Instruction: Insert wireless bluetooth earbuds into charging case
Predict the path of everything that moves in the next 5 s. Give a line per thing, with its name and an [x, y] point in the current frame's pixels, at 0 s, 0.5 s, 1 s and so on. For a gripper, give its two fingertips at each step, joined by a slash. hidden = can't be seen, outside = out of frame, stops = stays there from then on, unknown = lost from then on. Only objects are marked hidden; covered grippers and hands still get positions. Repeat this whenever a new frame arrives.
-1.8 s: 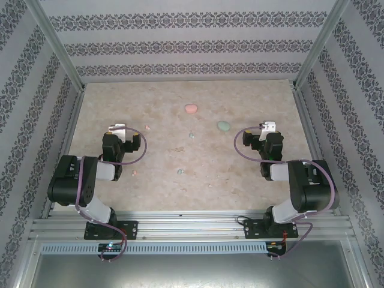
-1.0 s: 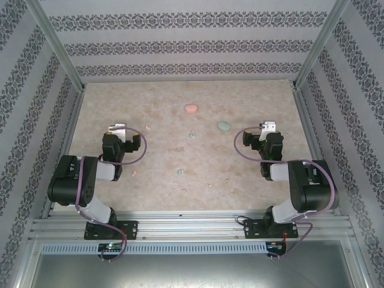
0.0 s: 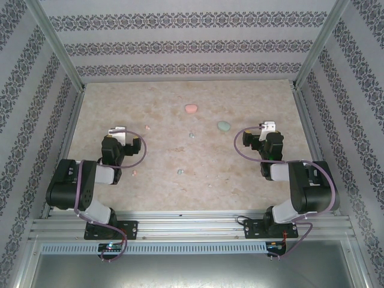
mint green charging case: [224, 126] [224, 126] [224, 126] [224, 126] [224, 126] [224, 131] [218, 148] [208, 168] [206, 170] [205, 170] hidden
robot's left gripper: [116, 134]/[136, 136] [118, 115]/[138, 115] [136, 133]/[153, 131] [140, 138]/[156, 137] [144, 144]/[159, 143] [144, 142]/[159, 142] [146, 141]/[160, 143] [148, 139]/[161, 141] [154, 139]/[169, 146] [159, 138]/[173, 146] [158, 141]/[173, 148]
robot's right gripper: [247, 130]/[267, 129] [232, 106]/[252, 103] [216, 118]/[235, 121] [212, 118]/[230, 119] [210, 124]/[226, 116] [215, 131]/[222, 125] [213, 149]/[218, 145] [200, 171]/[207, 164] [200, 173]/[208, 166] [199, 170]/[208, 163] [200, 173]/[207, 167]

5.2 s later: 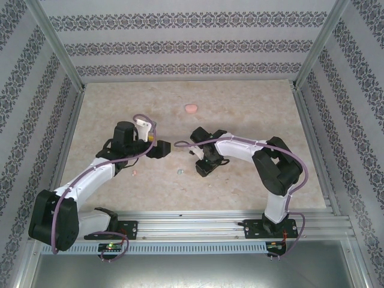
mint green charging case: hidden hidden hidden hidden hidden [188, 110] [187, 108] [186, 107] [185, 106] [183, 103] [188, 101]
robot's left gripper: [157, 140]/[172, 145] [166, 132]/[175, 131] [176, 141]/[182, 137] [181, 143]/[185, 140] [187, 135]/[188, 133] [184, 117]/[185, 115] [183, 109]/[184, 107] [183, 107]/[183, 105] [182, 107]/[182, 105] [181, 105]/[181, 103] [172, 104]/[175, 102]
robot's right gripper: [201, 173]/[207, 168] [190, 149]/[196, 144] [180, 147]/[185, 140] [180, 146]/[184, 139] [181, 142]/[190, 132] [191, 119]/[201, 120] [189, 106]/[195, 111] [185, 102]/[188, 107] [185, 103]/[187, 107] [182, 103]/[183, 107] [188, 102]/[189, 105]

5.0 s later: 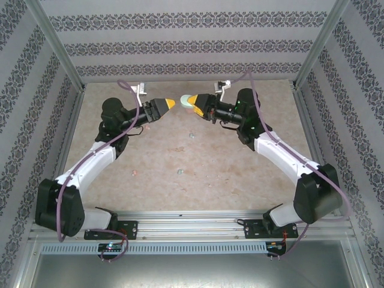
mint green charging case: [188, 101] [186, 110] [185, 119] [183, 124] [183, 124] [183, 125] [183, 129] [182, 133] stops
robot's left gripper: [173, 104]/[175, 102] [174, 115]/[179, 130] [182, 121]/[184, 133] [183, 122]/[185, 132] [184, 123]/[185, 131] [184, 123]/[185, 130] [183, 129]/[182, 136] [182, 133]/[181, 140] stops
robot's right gripper: [188, 102]/[189, 105] [188, 119]/[190, 122] [185, 124]/[186, 127] [184, 125]/[185, 128] [183, 125]/[185, 128] [188, 117]/[191, 123] [191, 127]/[198, 120] [182, 142]/[188, 131] [182, 141]/[185, 135] [180, 140]/[183, 134] [180, 137]/[184, 131]

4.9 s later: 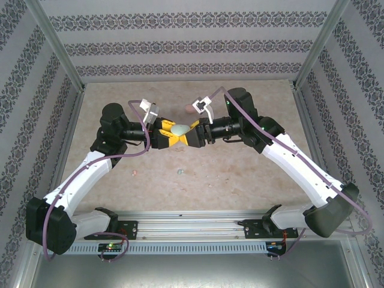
mint green charging case: [180, 130] [181, 134] [182, 134] [182, 132] [182, 131] [182, 130] [181, 130] [177, 130] [172, 130] [167, 131] [163, 137]
robot's left gripper: [181, 132]/[180, 138] [182, 135]/[181, 141] [183, 136]/[181, 142] [183, 135]/[181, 140] [183, 133]/[182, 138] [182, 133]/[181, 140] [180, 132]/[180, 139] [179, 131]/[179, 137] [173, 131]/[174, 136] [166, 135]/[167, 140] [160, 140]/[163, 145]
robot's right gripper: [180, 138]/[183, 133] [185, 133]/[191, 124] [181, 141]/[186, 128] [183, 138]/[185, 131] [183, 131]/[186, 126] [183, 124]/[188, 119] [183, 121]/[189, 117] [183, 121]/[190, 117] [189, 117]/[199, 115] [191, 140]/[201, 142] [179, 164]/[186, 165]

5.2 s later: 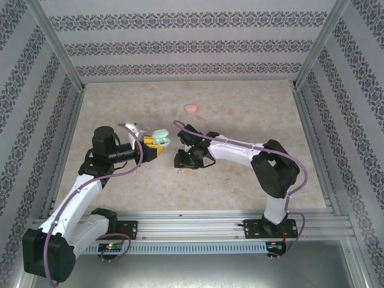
mint green charging case: [161, 139] [161, 140] [161, 141] [161, 141] [160, 141] [159, 143] [158, 147] [159, 147] [160, 148] [163, 144] [165, 143]
robot's right gripper: [176, 166]/[183, 167] [172, 168]/[180, 168] [172, 168]/[180, 169] [173, 171]/[181, 171] [172, 168]/[180, 166] [177, 169]/[183, 164] [176, 175]/[182, 169] [180, 170]/[184, 167] [192, 164]/[195, 163] [176, 158]/[180, 157] [167, 151]/[170, 150]

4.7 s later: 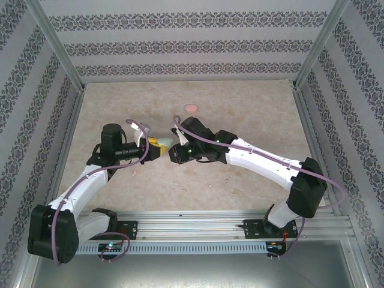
mint green charging case: [164, 143] [166, 143] [167, 142] [170, 142] [172, 142] [173, 142] [173, 142] hidden hidden hidden hidden
robot's left gripper: [163, 144]/[165, 148] [164, 144]/[167, 148] [167, 146]/[169, 151] [169, 147]/[171, 152] [173, 145]/[175, 150] stops
robot's right gripper: [169, 156]/[172, 155] [167, 150]/[171, 149] [173, 144]/[177, 143] [173, 142]/[177, 141] [170, 144]/[174, 143] [171, 142]/[175, 141] [170, 142]/[174, 141] [169, 142]/[174, 141] [167, 143]/[174, 141] stops

